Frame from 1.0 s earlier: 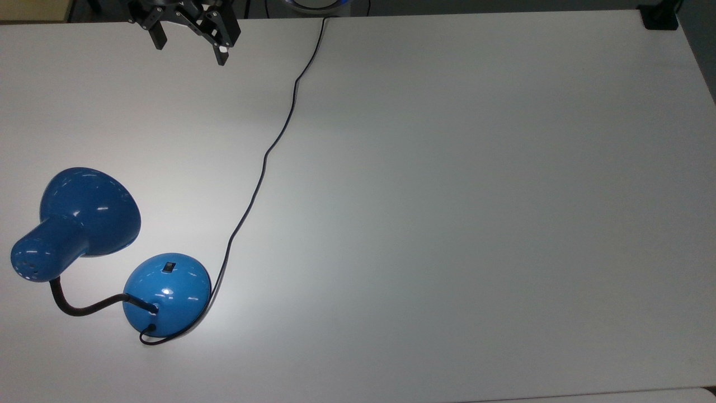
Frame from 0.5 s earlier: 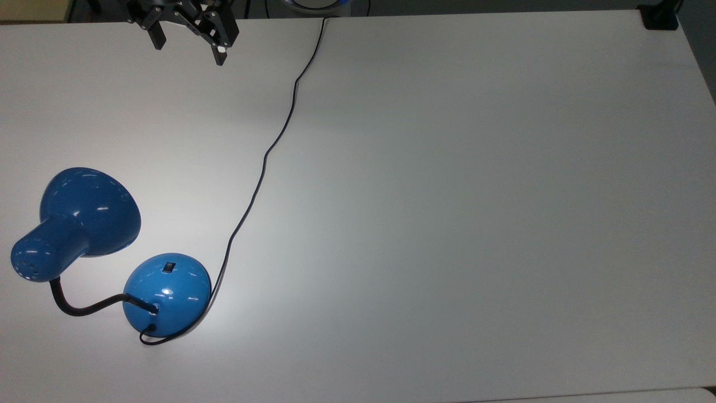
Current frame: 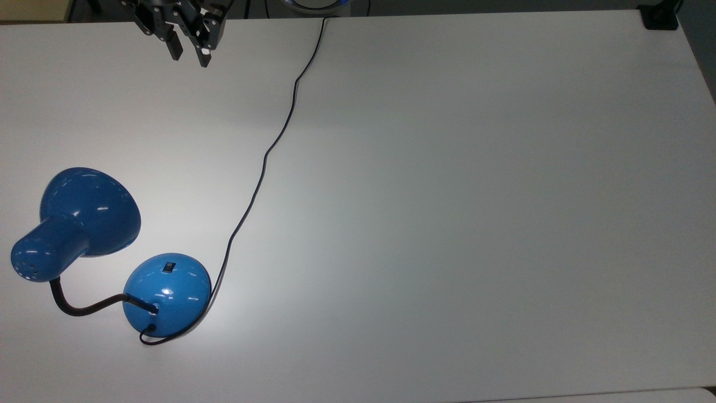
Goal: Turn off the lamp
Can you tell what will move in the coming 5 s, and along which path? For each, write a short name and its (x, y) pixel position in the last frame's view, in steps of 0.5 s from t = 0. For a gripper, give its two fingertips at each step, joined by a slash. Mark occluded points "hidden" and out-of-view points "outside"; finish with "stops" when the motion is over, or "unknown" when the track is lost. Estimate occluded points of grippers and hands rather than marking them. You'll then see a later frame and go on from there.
gripper: (179, 56)/(205, 62) (174, 96)/(179, 97) (166, 159)/(170, 160) (163, 209)/(167, 210) (160, 239)/(162, 240) (171, 260)/(174, 261) (173, 266)/(176, 267) (181, 268)/(183, 269) (182, 268)/(184, 269) (181, 268)/(183, 268) (169, 264)/(170, 264)

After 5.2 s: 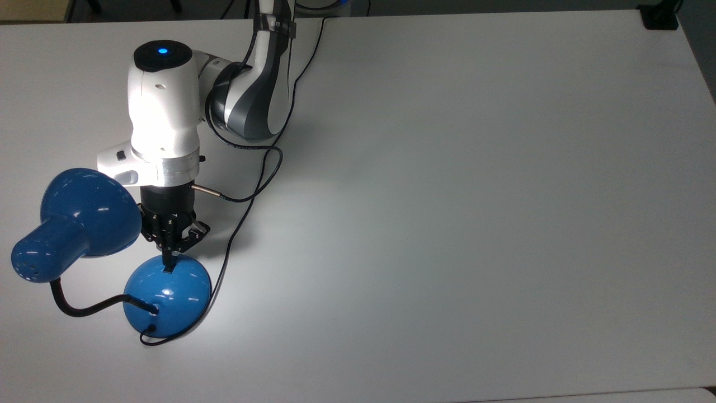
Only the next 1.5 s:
gripper: (171, 263)/(172, 264) (174, 261)/(176, 262) (189, 240)/(196, 242) (173, 114)/(222, 123)

